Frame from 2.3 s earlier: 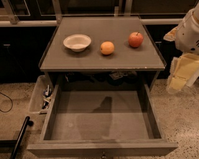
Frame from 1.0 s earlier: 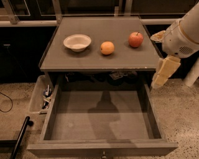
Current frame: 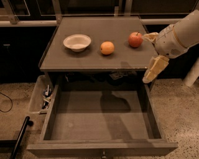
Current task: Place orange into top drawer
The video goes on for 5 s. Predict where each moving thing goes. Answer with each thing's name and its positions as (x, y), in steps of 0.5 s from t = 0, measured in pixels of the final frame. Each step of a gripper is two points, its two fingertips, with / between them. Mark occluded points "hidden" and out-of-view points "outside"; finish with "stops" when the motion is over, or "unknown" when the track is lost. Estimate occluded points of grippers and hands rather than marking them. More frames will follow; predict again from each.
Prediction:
robot gripper: (142, 37)/(145, 81) (139, 36)/(140, 78) (135, 34)/(135, 75) (129, 33)/(129, 69) (122, 32)/(123, 64) (118, 32)/(118, 62) (113, 32)/(110, 61) (111, 33)/(108, 62) (109, 37)/(106, 60) (106, 41)/(105, 56) (105, 42)/(104, 55)

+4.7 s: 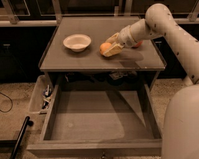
orange: (107, 49) (107, 49) (107, 48) (112, 48) (121, 56) (130, 69) (133, 84) (129, 86) (121, 93) (115, 101) (113, 105)
robot gripper: (105, 42)/(104, 55) (106, 42)/(105, 55) (106, 41)/(105, 55) (110, 39)/(110, 55) (119, 47)/(120, 64) (127, 59)/(128, 78) (130, 74)/(131, 93) (126, 76)/(127, 94) (118, 84)/(119, 101) (113, 92)/(113, 108) (111, 97)/(110, 113)

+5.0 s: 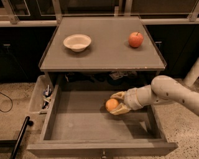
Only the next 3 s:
orange: (113, 105) (112, 108) stops
robot gripper: (111, 97)/(110, 113) (110, 100)/(110, 116) (110, 101)/(110, 116) (110, 101)/(110, 117) (110, 102)/(110, 118) (116, 93)/(118, 122) (123, 84)/(127, 126)

